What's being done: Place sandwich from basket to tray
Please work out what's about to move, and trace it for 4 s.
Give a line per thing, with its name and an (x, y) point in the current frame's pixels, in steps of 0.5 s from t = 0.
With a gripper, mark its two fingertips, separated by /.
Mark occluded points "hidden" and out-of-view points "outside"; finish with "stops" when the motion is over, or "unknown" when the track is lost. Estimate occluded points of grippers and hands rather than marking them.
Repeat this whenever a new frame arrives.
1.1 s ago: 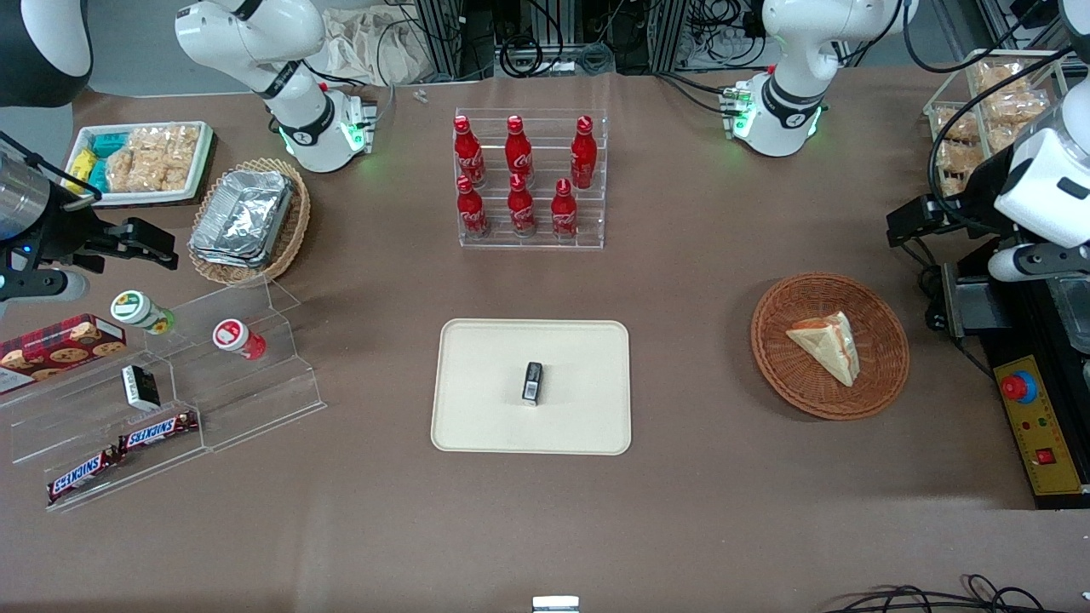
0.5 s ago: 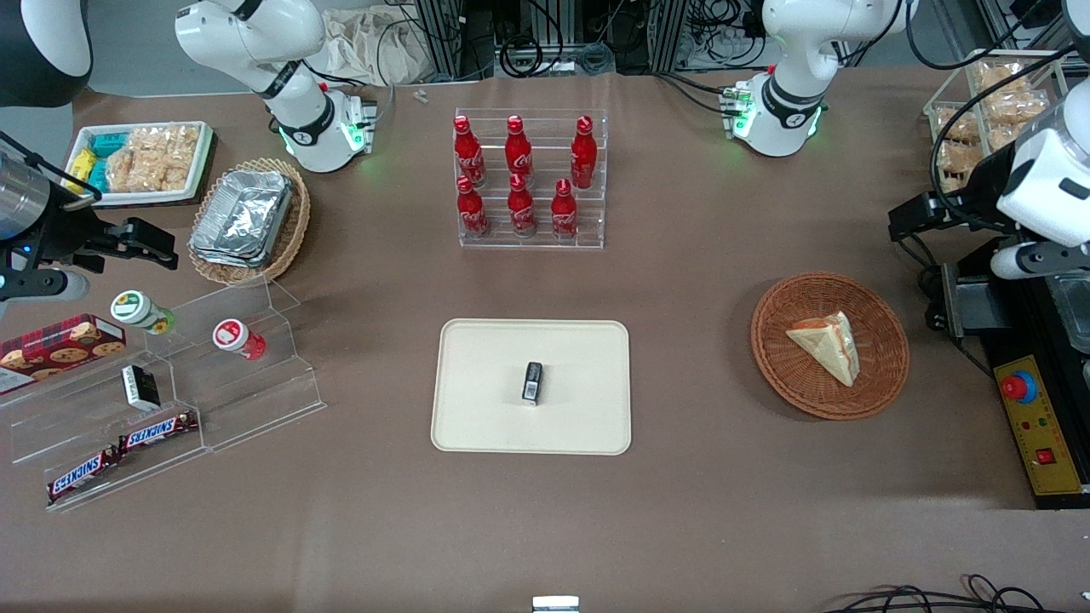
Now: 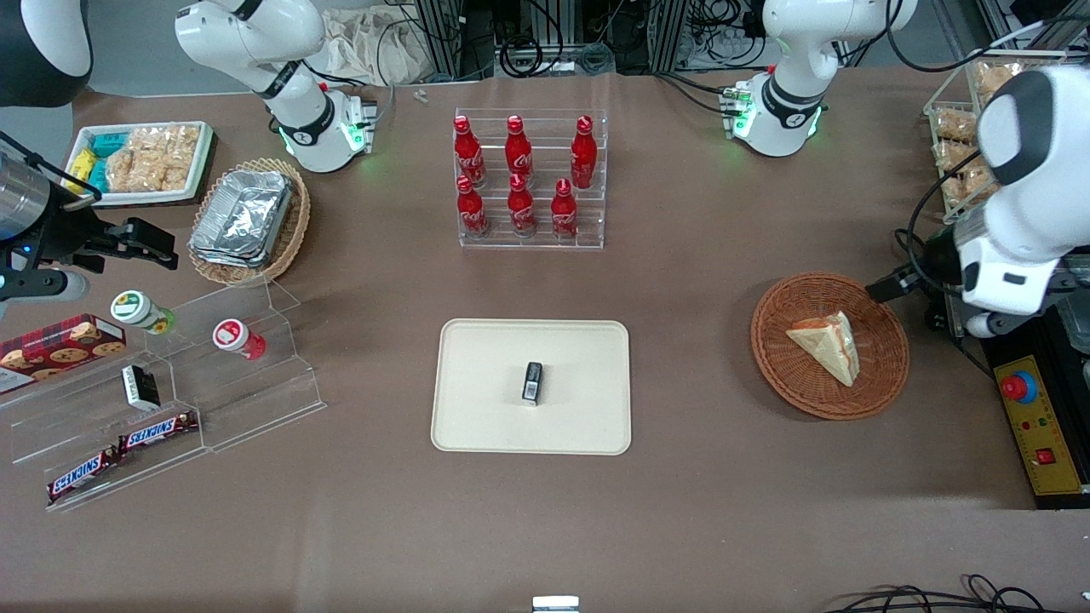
triangular sandwich: (828, 346) (828, 346) (828, 346) (841, 341) (814, 298) (684, 317) (613, 347) hidden (605, 368)
right gripper: (872, 300)/(867, 288) (827, 335)/(820, 325) (819, 355)/(828, 339) (836, 344)/(842, 329) (806, 287)/(816, 277) (668, 298)/(689, 300) (600, 342)/(621, 344) (595, 358)/(616, 359) (624, 346)/(650, 349)

